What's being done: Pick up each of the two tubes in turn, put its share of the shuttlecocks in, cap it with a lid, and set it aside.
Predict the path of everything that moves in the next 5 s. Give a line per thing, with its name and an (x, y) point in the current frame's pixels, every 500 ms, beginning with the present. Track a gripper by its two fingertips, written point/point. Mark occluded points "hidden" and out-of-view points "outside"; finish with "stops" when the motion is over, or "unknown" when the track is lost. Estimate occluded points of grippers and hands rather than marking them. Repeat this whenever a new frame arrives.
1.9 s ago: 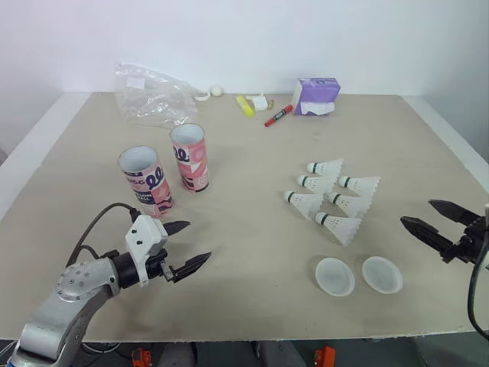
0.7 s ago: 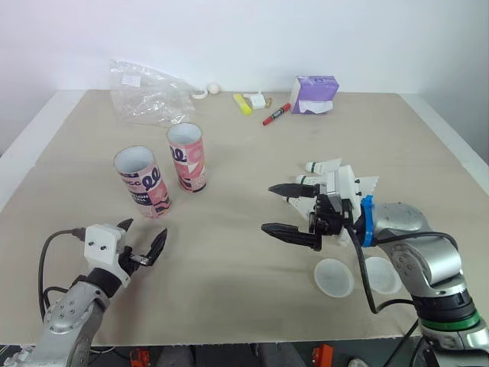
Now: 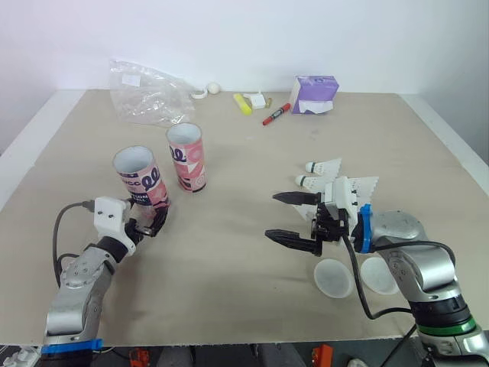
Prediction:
pink shuttlecock tube: (142, 181) (145, 180) (147, 178) (178, 189) (228, 208) (241, 212) (254, 216) (267, 220) stops
white shuttlecock: (338, 227) (341, 229) (342, 230) (345, 231) (349, 232) (351, 233) (353, 233) (355, 233) (355, 233) (356, 232) (356, 225)
white shuttlecock: (303, 203) (307, 206) (308, 206) (311, 207) (316, 207) (318, 207) stops
white shuttlecock: (350, 205) (353, 207) (355, 208) (358, 209) (363, 210) (365, 211) (367, 212) stops
white plastic lid: (334, 278) (336, 280) (337, 281) (340, 283) (344, 285) (345, 285) stops
left gripper: (135, 198)/(167, 205) (141, 191)/(174, 198) (144, 188)/(176, 194) (174, 198)/(195, 211) (223, 216)/(228, 241) (231, 219)/(235, 242) (238, 221)/(242, 244) (246, 223)/(249, 245) stops
right gripper: (265, 233)/(272, 196) (267, 232)/(275, 195) (268, 231)/(275, 194) (276, 239)/(284, 200) (290, 253)/(299, 209) (308, 254)/(324, 221) (327, 255)/(350, 232) (346, 256)/(376, 244) (336, 246)/(368, 240) (340, 237)/(361, 236) (345, 231)/(350, 230)

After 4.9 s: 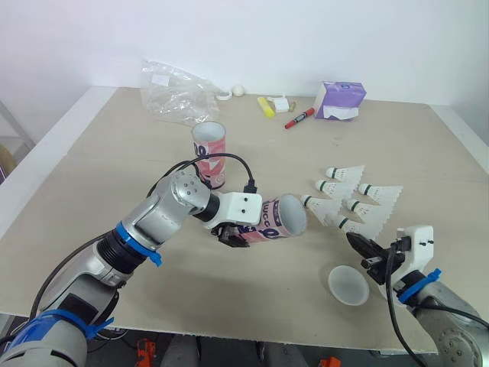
white shuttlecock: (358, 229) (347, 208) (309, 212) (287, 208) (287, 208) (286, 208) (286, 208) (286, 208) (286, 208) hidden hidden
white shuttlecock: (321, 207) (321, 207) (324, 207) (324, 207) (322, 206) (321, 205) (320, 203) (325, 183) (305, 201) (290, 207) (291, 208)
right gripper: (346, 233)/(351, 233) (342, 221)/(346, 219) (309, 226)/(313, 222) (303, 222)/(319, 175) (315, 213)/(342, 208) (304, 208)/(325, 206) (305, 203)/(309, 203) (316, 189)/(321, 187) (303, 215)/(307, 212) (290, 231)/(295, 203) (345, 214)/(371, 188)

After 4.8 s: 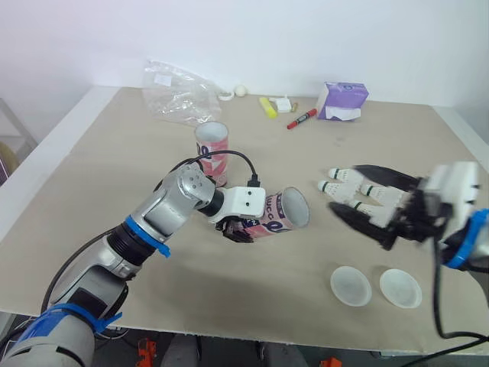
white shuttlecock: (372, 213) (371, 212) (371, 212) (372, 209) (378, 206) (330, 201) (304, 200) (293, 207) stops
right gripper: (329, 204)/(353, 167) (369, 228)/(397, 221) (346, 219)/(377, 219) (357, 209)/(362, 209) (367, 210)/(371, 209) (323, 211)/(328, 209) (298, 216)/(302, 213) (298, 235)/(307, 189) (348, 226)/(368, 188) (306, 218)/(314, 202) (272, 213)/(273, 209)

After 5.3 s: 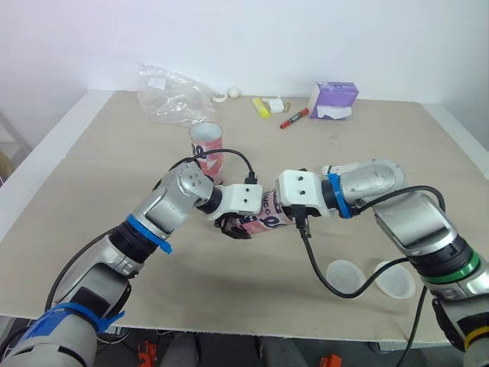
pink shuttlecock tube: (267, 212) (270, 210) (273, 208) (284, 216) (284, 222) (283, 223) (283, 223) (284, 221) (287, 219) stops
white plastic lid: (345, 279) (349, 281) (353, 284) (354, 287) (353, 286) (353, 286) (350, 282) (336, 259) (296, 200) stops
left gripper: (248, 216)/(251, 238) (251, 215)/(254, 237) (260, 215)/(264, 239) (286, 224)/(291, 252) (287, 228)/(291, 256) (287, 230)/(292, 258) (287, 230)/(291, 258) (287, 227)/(292, 256) stops
right gripper: (258, 210)/(259, 206) (286, 197)/(287, 193) (331, 196)/(332, 192) (343, 243)/(344, 234) (353, 280)/(357, 247) (343, 282)/(349, 252) (342, 269)/(343, 262) (330, 243)/(332, 237) (289, 182)/(291, 176) (290, 190)/(290, 184) (290, 189)/(291, 184)

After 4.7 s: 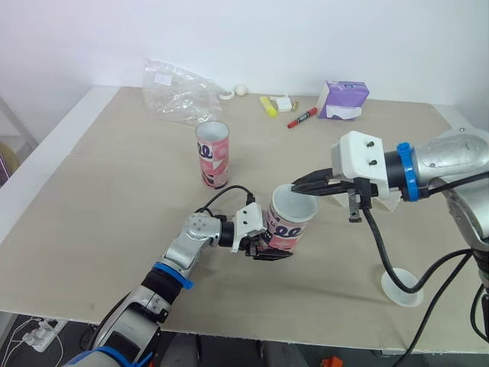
pink shuttlecock tube: (288, 219) (288, 219) (288, 219) (288, 219) (288, 219) (287, 219) (287, 221) (289, 221) (283, 219) (279, 222) (277, 222)
white plastic lid: (295, 203) (294, 203) (294, 203) (294, 203) (293, 203) (293, 204) (292, 206) (294, 206) (289, 202) (285, 204) (283, 205)
left gripper: (289, 226)/(293, 254) (289, 226)/(293, 254) (289, 226)/(293, 254) (289, 226)/(293, 254) (288, 226)/(293, 254) (288, 226)/(293, 254) (287, 226)/(292, 255) (289, 226)/(293, 255) (285, 224)/(289, 253) (277, 220)/(281, 258) (252, 215)/(254, 252)
right gripper: (291, 190)/(292, 184) (289, 189)/(290, 184) (289, 189)/(290, 184) (293, 185)/(294, 164) (286, 194)/(287, 180) (283, 203)/(283, 198) (282, 205)/(282, 201) (285, 204)/(286, 199) (326, 216)/(327, 212) (306, 258)/(313, 230) (279, 268)/(292, 236)

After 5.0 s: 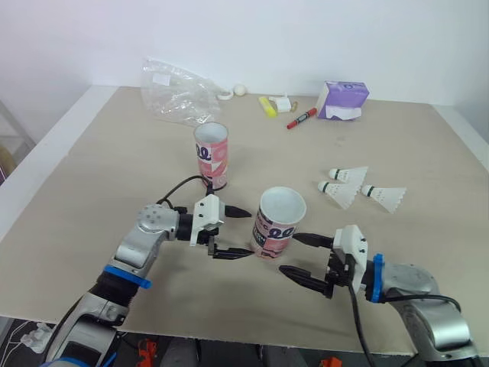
pink shuttlecock tube: (277, 222) (274, 223) (263, 222) (259, 220) (258, 221) (256, 221) (335, 209) (466, 213) (487, 234) (487, 239) (484, 239)
white plastic lid: (283, 205) (278, 206) (266, 204) (262, 203) (263, 203) (259, 203) (346, 186) hidden hidden hidden hidden
left gripper: (252, 215)/(254, 252) (240, 219)/(244, 257) (240, 222)/(244, 260) (241, 221)/(244, 258) (240, 222)/(244, 258) (234, 221)/(238, 258) (237, 223)/(242, 261) (248, 220)/(253, 259) (251, 218)/(258, 257) stops
right gripper: (279, 268)/(292, 236) (266, 258)/(280, 229) (251, 254)/(266, 225) (244, 251)/(261, 222) (236, 251)/(252, 221) (234, 248)/(247, 223) (299, 229)/(319, 210) (431, 218)/(454, 205) (472, 231)/(487, 219) (457, 240)/(487, 226) (451, 256)/(487, 248)

